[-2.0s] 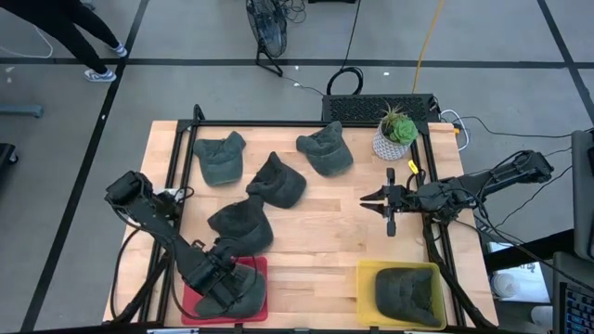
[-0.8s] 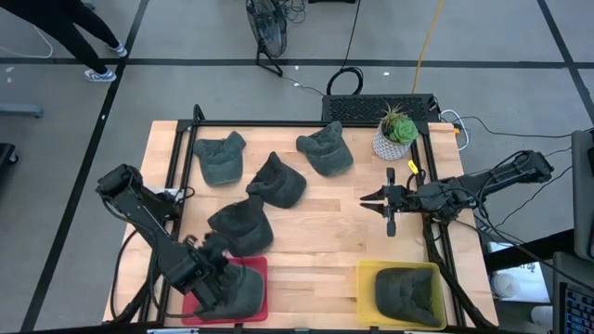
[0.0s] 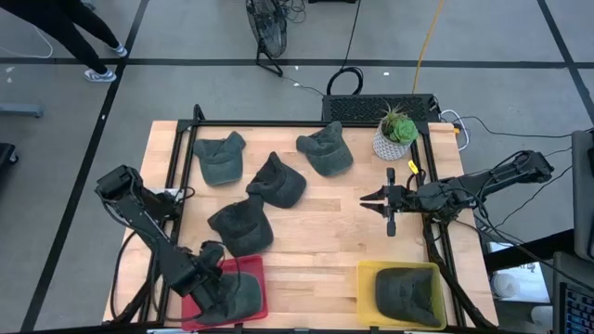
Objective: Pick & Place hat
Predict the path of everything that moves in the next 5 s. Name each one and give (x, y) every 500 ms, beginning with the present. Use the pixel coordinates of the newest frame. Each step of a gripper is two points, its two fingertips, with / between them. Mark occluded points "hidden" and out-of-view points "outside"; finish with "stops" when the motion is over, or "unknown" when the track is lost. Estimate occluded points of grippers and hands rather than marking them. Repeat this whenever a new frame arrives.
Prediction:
grey-green cap: (228, 297) (229, 298) (232, 296) (232, 296) (231, 295) (230, 294) (215, 294) (208, 295) stops
red tray: (224, 292) (224, 292) (224, 292) (224, 292) (224, 292) (224, 292) (218, 292) (212, 292) stops
robot's left gripper: (210, 268)/(215, 271) (213, 273)/(218, 276) (216, 265)/(220, 268) (209, 259)/(214, 262) (251, 271)/(255, 276) (252, 288)/(255, 293) (224, 293)/(227, 298) (213, 300)/(216, 306) (215, 285)/(218, 290) (243, 244)/(247, 248) (241, 246)/(245, 250)

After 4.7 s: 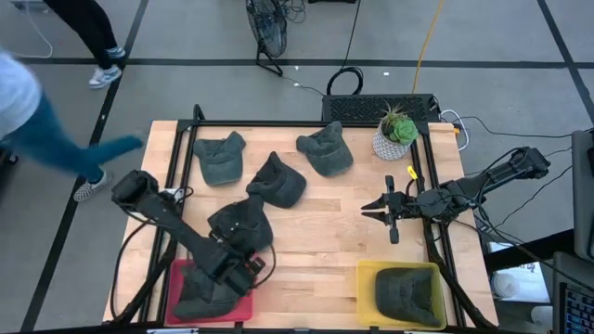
black cap: (243, 226) (243, 226) (243, 226) (243, 227) (243, 228) (244, 228) (249, 230) (254, 231) (279, 232) (298, 240) (298, 238)
robot's left gripper: (246, 239)/(250, 243) (238, 252)/(242, 256) (230, 254)/(233, 259) (236, 220)/(241, 224) (244, 216)/(247, 221) (236, 223)/(241, 234) (235, 226)/(239, 234) (246, 232)/(246, 233) (274, 232)/(274, 232) (292, 241)/(292, 241) (295, 235)/(295, 237)

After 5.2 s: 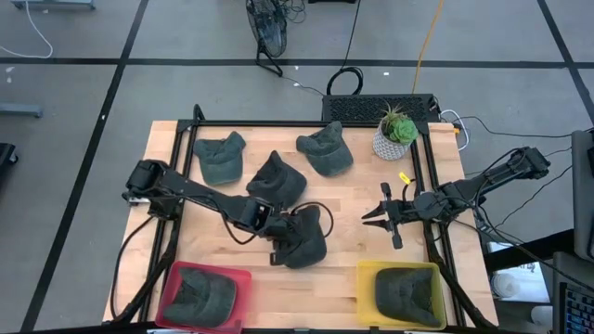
robot's left gripper: (293, 235)/(294, 241) (271, 277)/(269, 288) (244, 290)/(244, 294) (240, 277)/(240, 278) (240, 267)/(240, 267) (234, 271)/(234, 271) (263, 263)/(263, 264) (259, 271)/(260, 271) (255, 276)/(255, 276) (274, 248)/(274, 250) (279, 214)/(279, 216)
robot's right gripper: (361, 223)/(361, 220) (362, 222)/(362, 219) (362, 222)/(361, 219) (362, 222)/(361, 219) (362, 222)/(361, 219) (362, 222)/(361, 219) (362, 222)/(361, 219) (362, 222)/(361, 219) (362, 222)/(361, 219) (361, 222)/(361, 218) (336, 215)/(336, 212)

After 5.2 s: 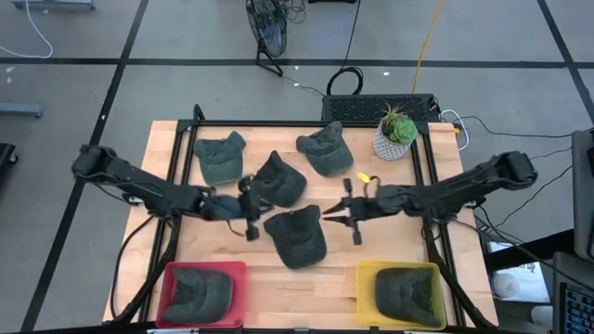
black cap: (297, 237) (297, 237) (297, 237) (297, 237) (297, 237) (298, 238) (302, 233) (326, 220) (357, 208) (370, 205) (371, 206)
robot's left gripper: (277, 206)/(277, 208) (269, 184)/(269, 186) (266, 176)/(267, 178) (266, 181)/(266, 183) (266, 183)/(266, 185) (266, 184)/(266, 186) (266, 182)/(266, 185) (265, 177)/(265, 180) (264, 175)/(265, 178) (264, 165)/(264, 167) (264, 165)/(264, 167)
robot's right gripper: (322, 218)/(322, 215) (301, 233)/(299, 228) (295, 240)/(292, 233) (297, 239)/(295, 231) (300, 244)/(298, 235) (302, 240)/(301, 238) (301, 238)/(301, 238) (325, 217)/(325, 217) (360, 208)/(360, 208) (368, 201)/(368, 201) (371, 202)/(371, 202)

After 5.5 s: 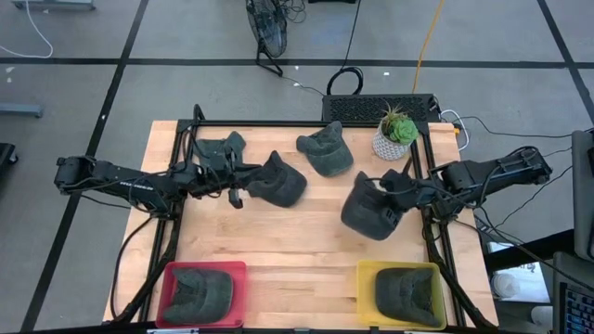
black cap: (373, 207) (391, 223) (382, 236) (357, 258) (349, 247) (364, 238) (379, 260) (384, 277) (385, 282) (388, 285) (384, 281)
robot's left gripper: (263, 167)/(264, 169) (260, 163)/(261, 165) (259, 155)/(259, 157) (259, 156)/(259, 158) (262, 166)/(262, 168) (263, 168)/(263, 170) (262, 168)/(262, 170) (265, 184)/(265, 186) (263, 204)/(263, 207) stops
robot's right gripper: (373, 206)/(373, 206) (389, 220)/(389, 220) (382, 230)/(382, 230) (366, 262)/(366, 262) (349, 245)/(349, 245) (365, 232)/(365, 232) (382, 257)/(382, 257) (381, 275)/(381, 275) (383, 276)/(383, 276) stops

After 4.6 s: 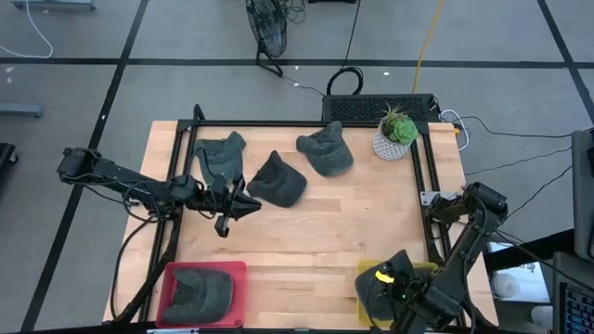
black cap: (389, 286) (383, 280) (385, 280) (386, 279) (386, 279) (386, 280) (387, 281) (389, 282) (392, 284) (396, 286) (402, 289)
yellow tray: (401, 294) (394, 287) (394, 287) (394, 284) (393, 283) (393, 283) (394, 283) (397, 283) (397, 284) (398, 286) (403, 291)
black cap: (407, 295) (399, 289) (399, 289) (398, 286) (397, 285) (397, 285) (397, 285) hidden hidden hidden hidden
robot's right gripper: (389, 280)/(389, 280) (384, 279)/(384, 279) (388, 284)/(389, 284) (380, 282)/(382, 281) (392, 286)/(396, 285) (391, 290)/(395, 289) (380, 278)/(383, 277) (390, 276)/(393, 275) (371, 270)/(374, 269) (390, 272)/(392, 271) (396, 270)/(398, 269)

